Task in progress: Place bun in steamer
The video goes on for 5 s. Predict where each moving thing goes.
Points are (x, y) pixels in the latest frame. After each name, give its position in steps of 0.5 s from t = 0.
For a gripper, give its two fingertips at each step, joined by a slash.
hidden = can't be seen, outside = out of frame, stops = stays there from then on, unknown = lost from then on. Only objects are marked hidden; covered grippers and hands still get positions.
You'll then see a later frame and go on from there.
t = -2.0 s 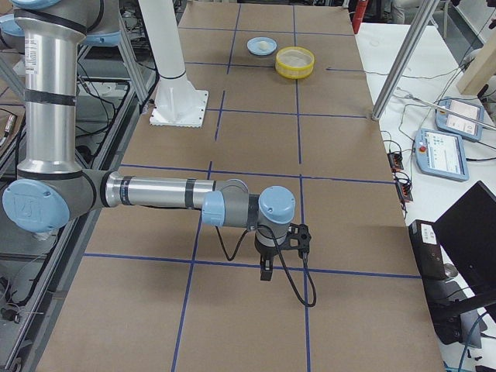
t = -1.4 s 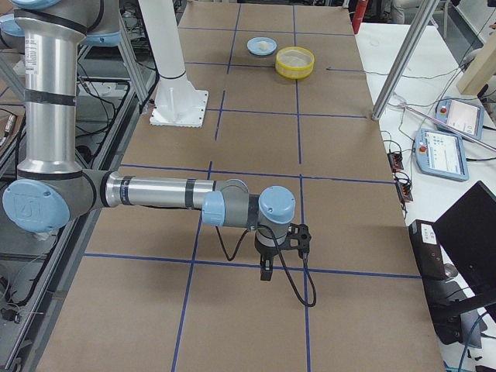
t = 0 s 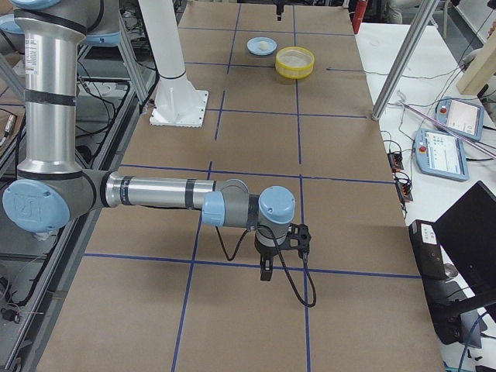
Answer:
white bun: (263, 46) (263, 46) (263, 46) (263, 46) (263, 46) (263, 46) (263, 46) (263, 45) (265, 40) (267, 35) (270, 33)
right gripper: (279, 20)/(279, 16) (271, 31)/(271, 27) (264, 42)/(264, 37) (262, 46)/(262, 41) (261, 48)/(261, 44) (262, 49)/(262, 45) (262, 49)/(262, 45) (263, 47)/(263, 44) (265, 42)/(265, 39) (267, 37)/(267, 33) (270, 34)/(270, 31)

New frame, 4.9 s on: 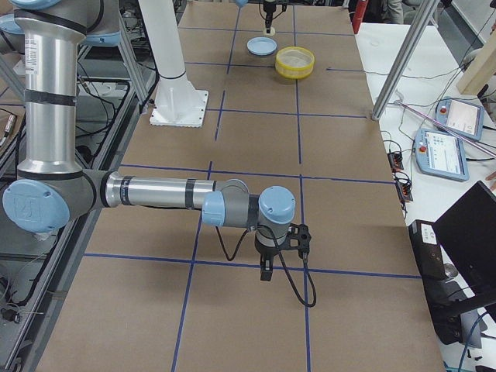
white bun: (269, 31) (277, 39) (285, 48) (292, 56) (293, 58) stops
right gripper: (268, 33)/(268, 29) (276, 41)/(276, 38) (283, 49)/(284, 46) (291, 57)/(292, 54) (291, 59)/(292, 56) (292, 60)/(292, 57) (293, 58)/(294, 54) (295, 56)/(295, 52) outside outside outside

